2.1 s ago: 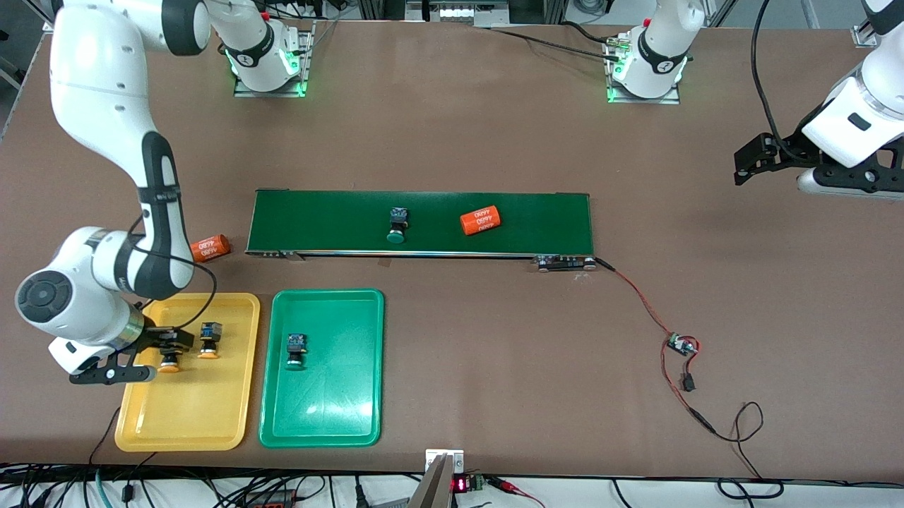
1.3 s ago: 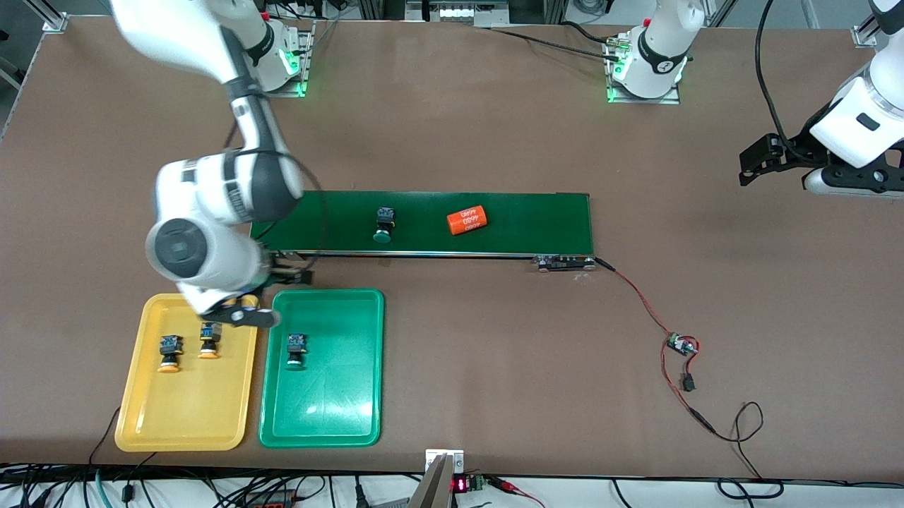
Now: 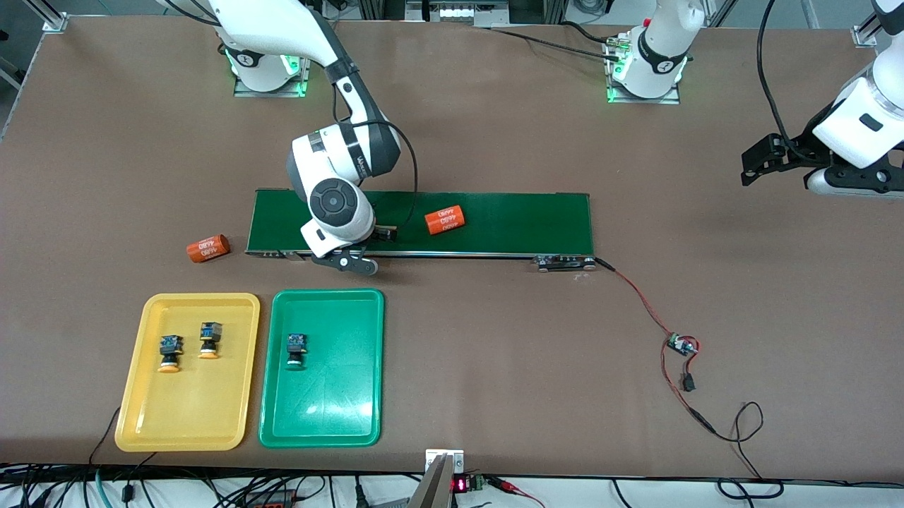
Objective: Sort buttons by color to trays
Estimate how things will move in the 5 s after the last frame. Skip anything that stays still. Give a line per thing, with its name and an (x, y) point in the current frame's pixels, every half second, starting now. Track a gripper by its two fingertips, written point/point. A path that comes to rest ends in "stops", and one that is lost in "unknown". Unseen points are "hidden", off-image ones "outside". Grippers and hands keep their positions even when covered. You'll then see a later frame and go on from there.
green push button: hidden hidden hidden (300, 289) (310, 323) (327, 333) stops
orange cylinder: (445, 220) (435, 220) (427, 220) (419, 220) (410, 220) (402, 220) (393, 219) (385, 219) (377, 219) (368, 219) (359, 219)
robot's right gripper: (343, 229)/(381, 237) (349, 228)/(368, 234) (341, 246)/(354, 251) (283, 299)/(297, 302) (292, 333)/(307, 334) (314, 343)/(328, 344) (307, 346)/(335, 347) (276, 336)/(320, 339) (201, 316)/(249, 324) (62, 280)/(113, 291) (30, 234)/(84, 242)

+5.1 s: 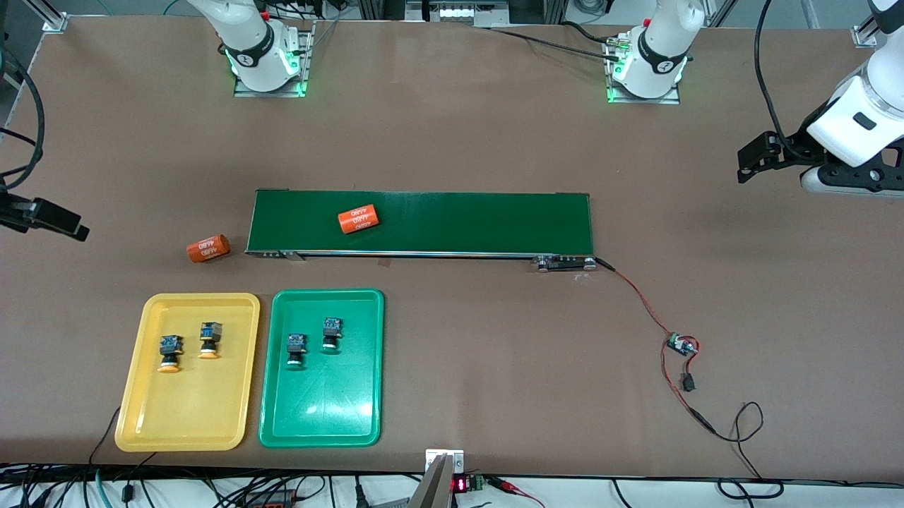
orange cylinder: (357, 219) (349, 219) (340, 219) (331, 219) (323, 219) (315, 218) (306, 218) (296, 217) (288, 217) (279, 217) (270, 217)
robot's right gripper: (30, 227)/(83, 235) (29, 203)/(83, 211) (33, 166)/(90, 172) (35, 167)/(92, 173) stops

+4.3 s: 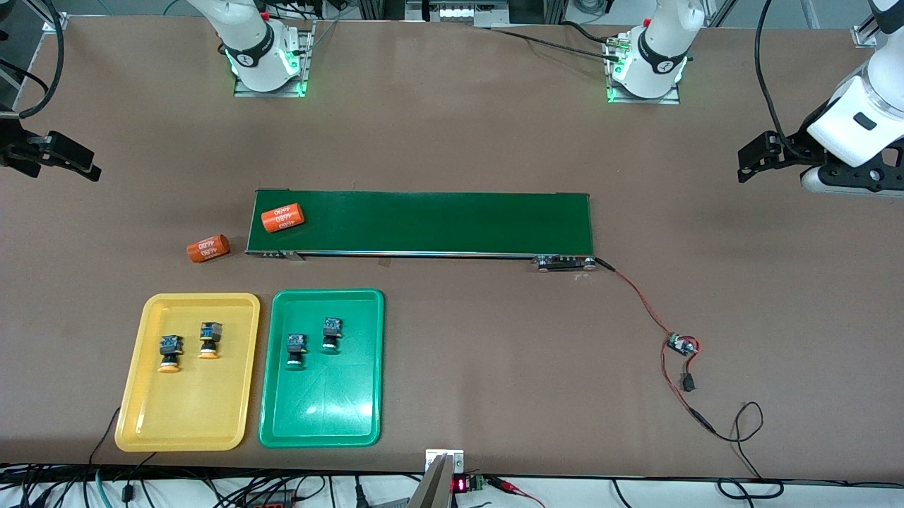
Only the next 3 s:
orange cylinder: (282, 217) (273, 217) (264, 216) (255, 216) (239, 219) (224, 221) (215, 223)

